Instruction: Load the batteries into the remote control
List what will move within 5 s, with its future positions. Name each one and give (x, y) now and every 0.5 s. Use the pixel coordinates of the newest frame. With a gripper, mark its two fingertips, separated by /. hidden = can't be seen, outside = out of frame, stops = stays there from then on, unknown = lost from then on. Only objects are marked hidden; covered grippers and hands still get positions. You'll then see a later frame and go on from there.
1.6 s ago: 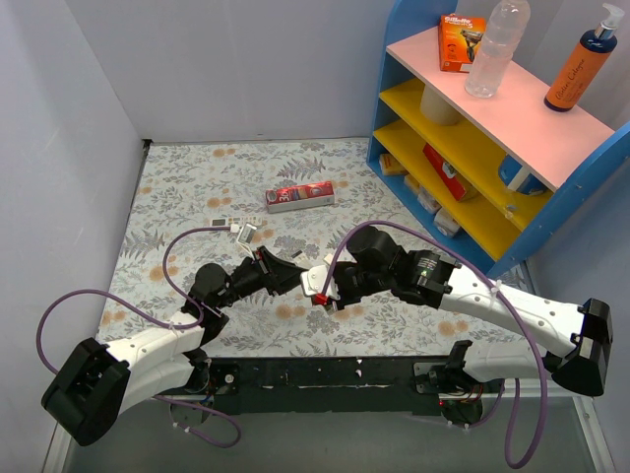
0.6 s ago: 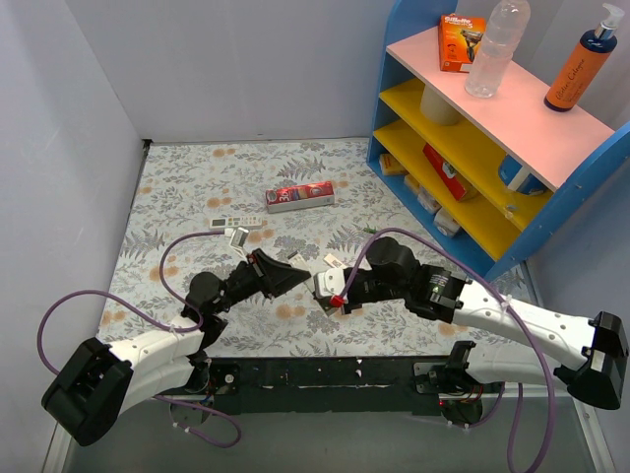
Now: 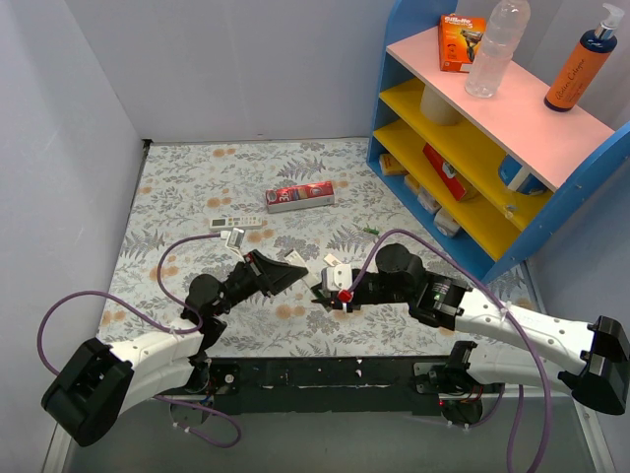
white remote control: (310, 279) (305, 276) (299, 274) stops
green battery: (320, 295) (315, 291) (310, 288) hidden hidden hidden hidden (306, 295) (308, 291) stops
robot's left gripper: (307, 269)/(307, 269) (303, 266)/(304, 267) (293, 264)/(296, 263) (291, 263)/(294, 262) (289, 262)/(292, 261) (287, 262)/(290, 260) (288, 261)/(291, 259) (288, 271)/(291, 269) stops
robot's right gripper: (311, 299)/(311, 288) (313, 297)/(316, 275) (310, 297)/(317, 279) (305, 302)/(314, 287) (302, 293)/(308, 285) (302, 289)/(306, 284) (292, 297)/(307, 278) (324, 252)/(345, 234) (368, 239)/(386, 228) (371, 231)/(383, 221) (370, 233)/(375, 227)

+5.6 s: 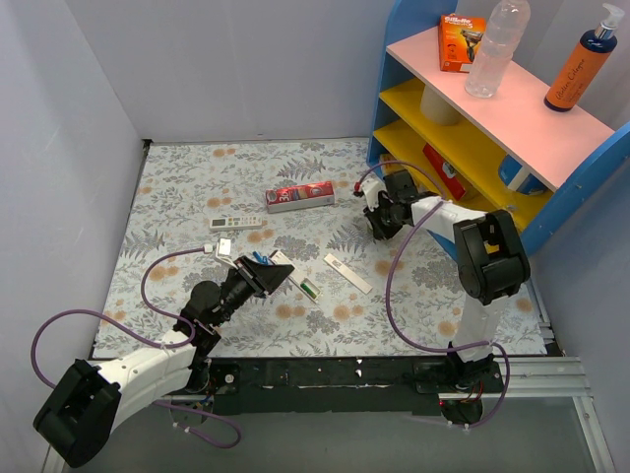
green battery: hidden hidden (332, 251) (320, 270) (312, 282) (312, 281) (313, 282) (313, 282) (314, 283) hidden hidden
robot's right gripper: (377, 235)/(377, 235) (372, 248)/(373, 248) (333, 257)/(333, 256) (321, 285)/(322, 284) (320, 286)/(320, 285) (317, 285)/(318, 284) (316, 284)/(317, 283) (316, 286)/(318, 282) (315, 287)/(319, 280) (308, 287)/(315, 274) (330, 273)/(335, 258)

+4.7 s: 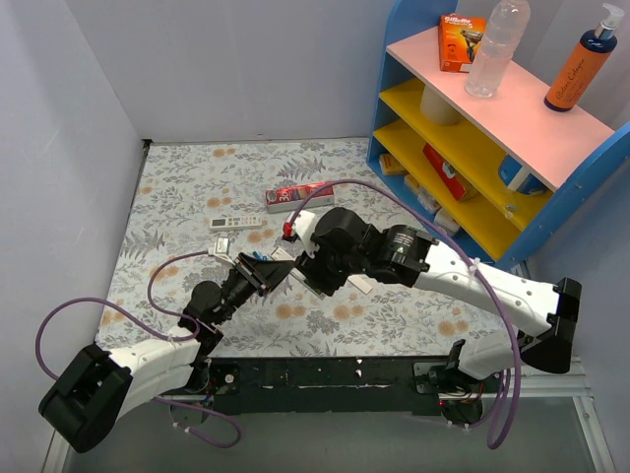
robot's left gripper: (294, 264)/(294, 261) (297, 269)/(298, 266) stops
robot's right gripper: (310, 284)/(318, 267) (337, 286)/(337, 272) (331, 296)/(329, 285) (328, 297)/(326, 290) (326, 298)/(325, 292) (325, 299)/(324, 294) (323, 297)/(323, 296) (322, 297)/(322, 297) (319, 302)/(319, 302) (309, 286)/(315, 269) (309, 291)/(319, 273)

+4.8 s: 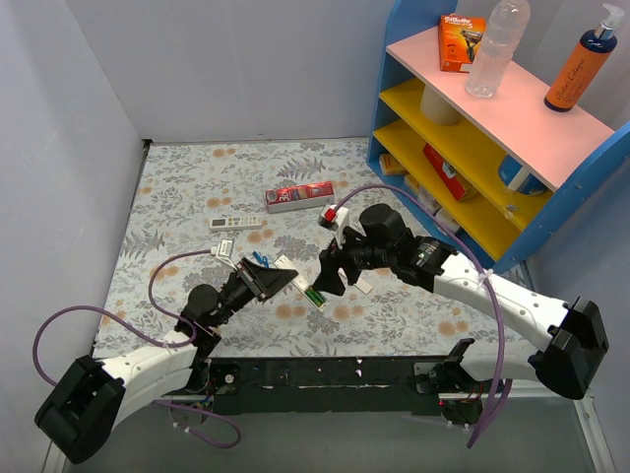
white remote control: (302, 283) (300, 279) (299, 278) (299, 280) (297, 283) (297, 284) (301, 286) (310, 297) (322, 306) stops
green battery: (313, 297) (312, 295) (312, 295) (311, 295) (309, 297) hidden hidden hidden (338, 311) stops
green battery: (318, 295) hidden hidden hidden (314, 295) hidden hidden hidden (339, 306) stops
robot's left gripper: (296, 272)/(297, 271) (296, 270)/(296, 269) (295, 269)/(296, 269) (294, 268)/(294, 268) (289, 276)/(291, 274) (288, 278)/(290, 275) (282, 276)/(292, 268) (223, 249)/(247, 241) (178, 243)/(211, 235) stops
robot's right gripper: (312, 286)/(322, 267) (303, 291)/(311, 275) (302, 289)/(305, 282) (301, 292)/(308, 276) (303, 292)/(315, 267) (288, 297)/(303, 274) (299, 293)/(304, 285) (314, 306)/(316, 297) (323, 315)/(325, 303) (315, 300)/(322, 277) (335, 276)/(348, 261)

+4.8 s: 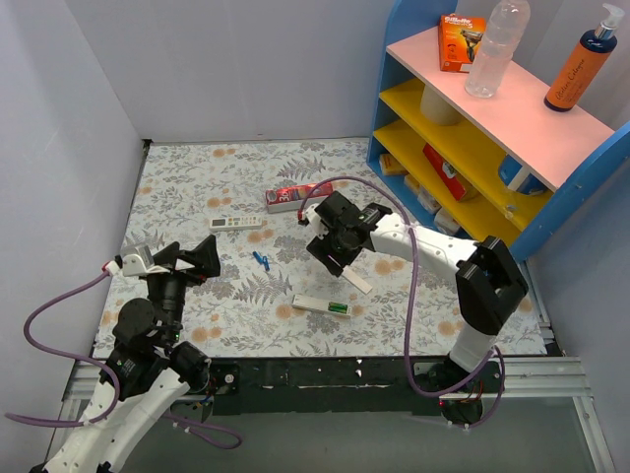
white battery cover: (348, 273) (348, 273) (348, 272) (350, 270) (350, 270) (348, 270) (348, 270) (346, 271) (336, 282) (327, 296) (326, 301)
robot's right gripper: (331, 273)/(345, 256) (339, 278)/(349, 267) (343, 275)/(347, 270) (344, 272)/(348, 267) (342, 274)/(355, 260) (342, 275)/(352, 264) (345, 272)/(350, 266) (345, 270)/(350, 264) (328, 281)/(332, 274) (319, 298)/(322, 290) (318, 305)/(320, 297)

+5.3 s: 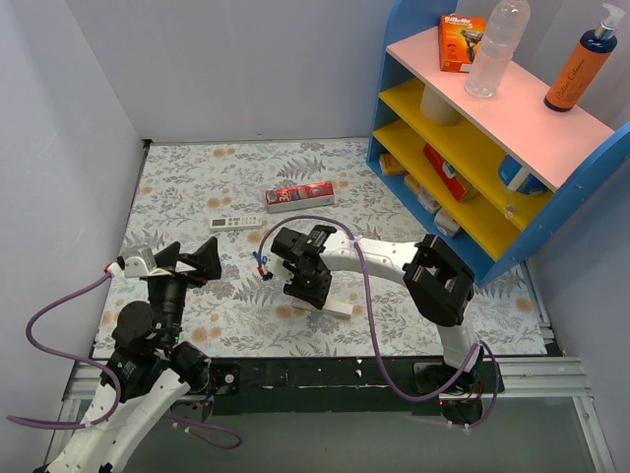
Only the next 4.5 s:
robot's left gripper: (178, 241)/(215, 236) (178, 241)/(215, 236) (179, 241)/(215, 236) (182, 241)/(219, 236) (229, 250)/(263, 249) (261, 290)/(292, 287) (271, 305)/(302, 304) (277, 305)/(305, 305) (284, 302)/(302, 302) (290, 300)/(299, 300)
robot's right gripper: (318, 307)/(321, 299) (321, 309)/(322, 302) (320, 311)/(323, 301) (318, 312)/(322, 296) (330, 307)/(349, 292) (343, 309)/(364, 306) (342, 307)/(361, 306) (342, 310)/(359, 310) (344, 308)/(360, 308) (344, 306)/(358, 305)

